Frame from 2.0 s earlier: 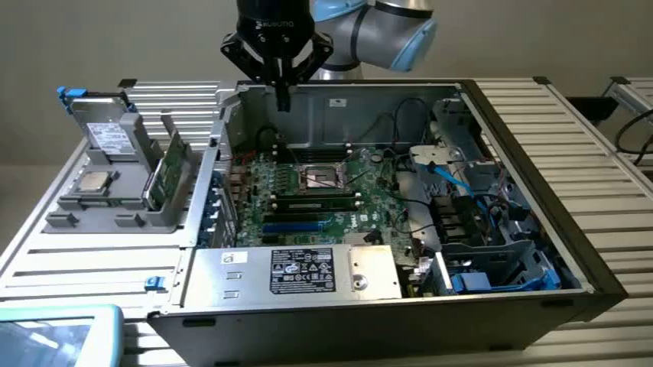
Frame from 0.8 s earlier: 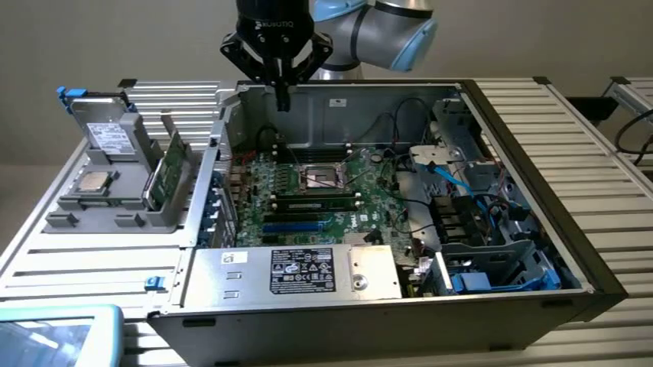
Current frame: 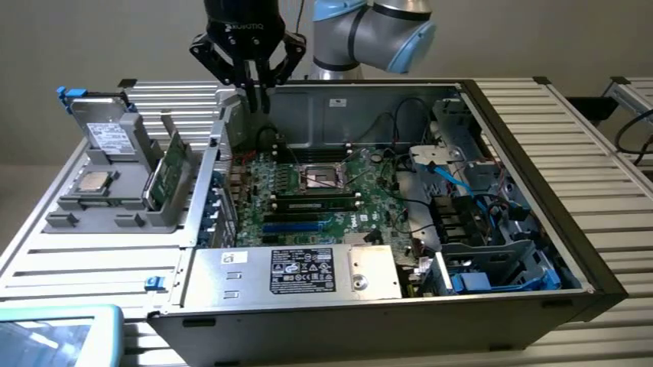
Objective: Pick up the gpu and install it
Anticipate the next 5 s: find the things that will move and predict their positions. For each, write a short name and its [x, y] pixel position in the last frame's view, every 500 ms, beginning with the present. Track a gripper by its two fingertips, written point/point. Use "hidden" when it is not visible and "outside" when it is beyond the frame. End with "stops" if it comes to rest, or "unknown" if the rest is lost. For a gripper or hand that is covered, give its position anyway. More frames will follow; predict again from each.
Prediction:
gripper: [262, 109]/[255, 109] [248, 111]/[236, 111] [234, 113]/[218, 113] [219, 116]/[201, 116] [203, 119]/[185, 119] [188, 120]/[170, 120] [173, 121]/[155, 122] [158, 122]/[140, 122] [141, 122]/[124, 123] [131, 122]/[113, 122] [131, 122]/[113, 122]

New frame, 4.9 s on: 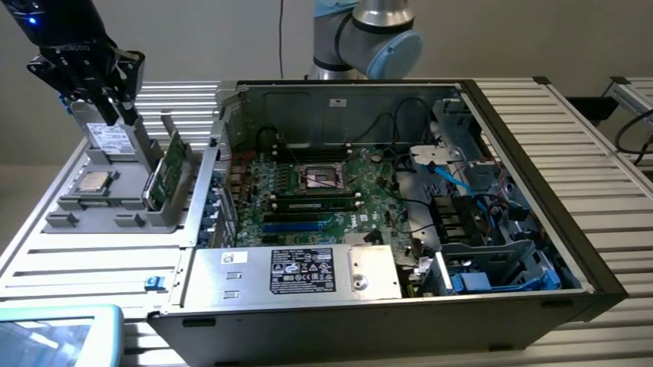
gripper: [131, 122]/[113, 122] [131, 122]/[113, 122] [131, 123]/[114, 123] [135, 128]/[118, 128] [138, 133]/[122, 133] [142, 138]/[126, 138] [153, 142]/[136, 143] [165, 147]/[148, 147] [177, 151]/[161, 151] [175, 153]/[159, 153] [163, 155]/[148, 155]

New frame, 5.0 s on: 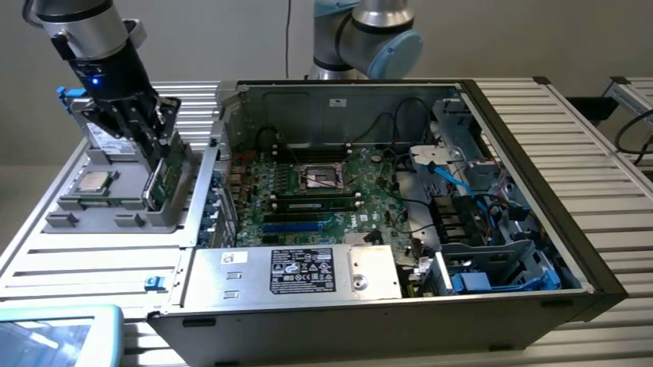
gripper: [163, 155]/[148, 155] [161, 158]/[146, 158] [163, 162]/[147, 162] [164, 166]/[149, 166] [166, 170]/[151, 170] [166, 171]/[151, 172] [167, 172]/[152, 172] [166, 172]/[152, 172] [164, 172]/[154, 172] [164, 172]/[154, 172] [161, 163]/[150, 163]

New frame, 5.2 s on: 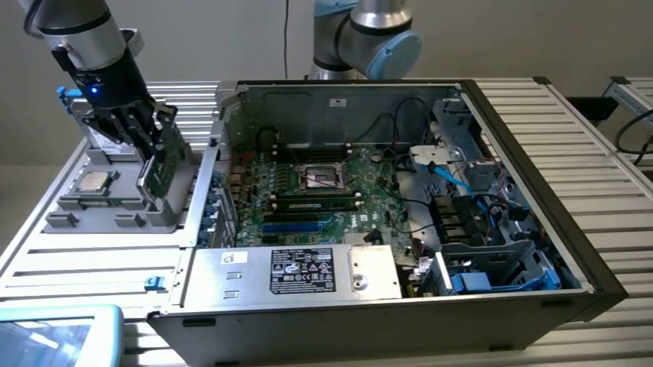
green graphics card with black cooler: [161, 162] [157, 152] [153, 143] [148, 132] [142, 120] [137, 109] [133, 100] [128, 90] [122, 80] [115, 70] [109, 59]
gripper: [159, 159]/[148, 159] [154, 149]/[143, 149] [149, 137]/[138, 138] [145, 128]/[134, 128] [140, 115]/[128, 115] [135, 104]/[123, 104] [130, 93]/[118, 93] [127, 85]/[114, 86] [121, 71]/[108, 71] [114, 54]/[100, 54] [105, 36]/[91, 36]

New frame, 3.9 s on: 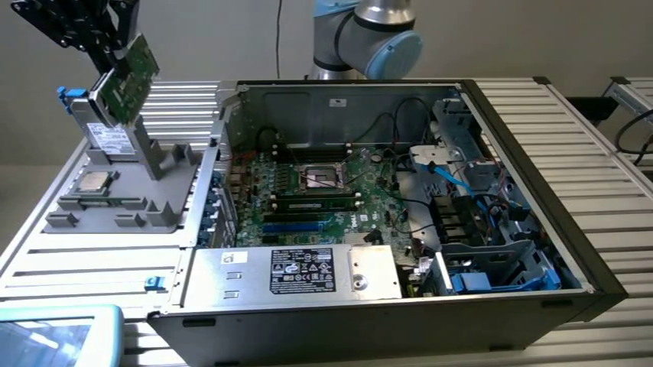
green graphics card with black cooler: [123, 83] [117, 72] [110, 61] [103, 51] [97, 40] [92, 36] [90, 35] [87, 35] [84, 35] stops
gripper: [122, 74]/[109, 74] [115, 57]/[101, 58] [107, 40]/[93, 40] [100, 27]/[85, 27] [95, 22]/[80, 22] [87, 21]/[71, 21] [85, 22]/[69, 20] stops

